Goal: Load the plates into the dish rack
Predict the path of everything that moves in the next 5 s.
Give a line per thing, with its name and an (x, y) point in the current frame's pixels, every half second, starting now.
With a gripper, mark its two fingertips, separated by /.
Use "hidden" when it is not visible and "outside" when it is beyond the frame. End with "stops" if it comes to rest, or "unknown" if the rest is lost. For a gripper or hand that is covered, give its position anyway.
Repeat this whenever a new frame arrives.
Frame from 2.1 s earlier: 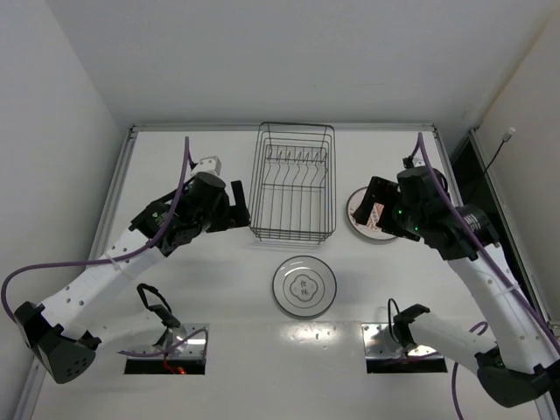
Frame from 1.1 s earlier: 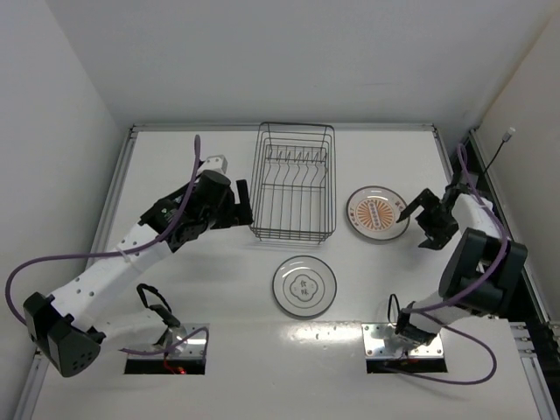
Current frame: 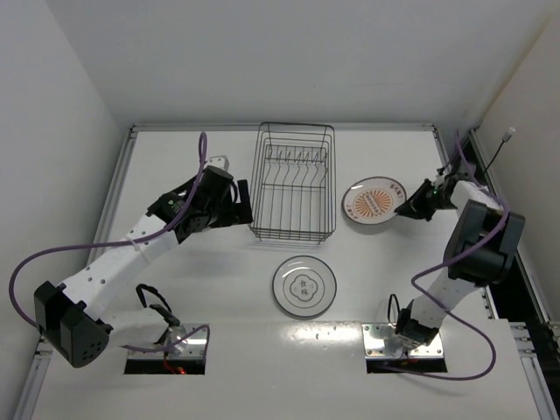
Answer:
orange sunburst plate: (374, 200) (361, 145) (346, 134) (337, 145) (328, 152) (324, 155) stops
white plate with black characters: (304, 286) (304, 286) (304, 286) (304, 286) (304, 286) (304, 286) (304, 286) (304, 286) (301, 285) (302, 280) (304, 224)
robot's left gripper: (218, 218)/(250, 214) (218, 219)/(250, 215) (215, 219)/(247, 216) (212, 219)/(244, 215) (211, 218)/(244, 215) (208, 217)/(241, 214) (205, 216)/(239, 213) (204, 223)/(237, 220) (204, 234)/(237, 230) (200, 234)/(234, 230) (196, 231)/(230, 227)
robot's right gripper: (396, 210)/(396, 210) (391, 158)/(391, 158) (359, 135)/(359, 135) (357, 146)/(357, 146) (344, 150)/(344, 150) (321, 165)/(323, 165) (314, 168)/(344, 173) (330, 281)/(351, 292) (319, 289)/(332, 302) (327, 294)/(327, 294) (364, 222)/(364, 222)

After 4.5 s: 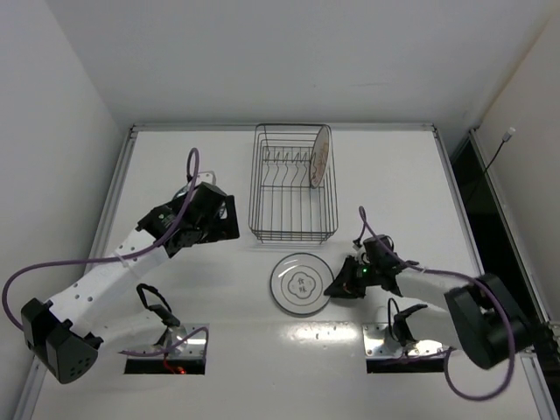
white plate with black characters: (302, 283) (304, 227) (307, 171) (309, 137) hidden hidden hidden (313, 161) stops
robot's left gripper: (201, 234)/(234, 230) (196, 231)/(230, 227) (196, 228)/(230, 223) (188, 231)/(223, 228) (189, 231)/(224, 232) (185, 230)/(221, 230) (175, 225)/(211, 224) (190, 201)/(219, 203) (208, 203)/(233, 207) (219, 202)/(221, 202) (218, 195)/(219, 195)
robot's right gripper: (326, 295)/(326, 295) (362, 231)/(362, 231) (335, 144)/(335, 144) (324, 136)/(324, 136) (320, 148)/(320, 148) (310, 176)/(317, 177) (290, 161)/(319, 166) (295, 167)/(327, 166) (301, 174)/(332, 169) (308, 176)/(339, 170) (313, 181)/(344, 175)

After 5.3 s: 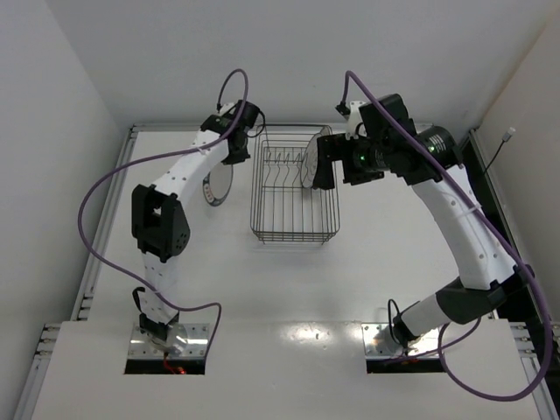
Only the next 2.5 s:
green-rimmed plate: (218, 179) (254, 135) (301, 134) (302, 146) (299, 162) (304, 163)
robot's left gripper: (232, 162)/(232, 162) (255, 118)/(255, 118) (300, 117)/(300, 117) (303, 130)/(303, 130) (301, 149)/(302, 149) (293, 140)/(317, 132)
robot's right gripper: (316, 183)/(347, 177) (325, 190)/(357, 185) (337, 192)/(370, 190) (347, 196)/(381, 195) (348, 198)/(383, 196) (352, 192)/(389, 192)

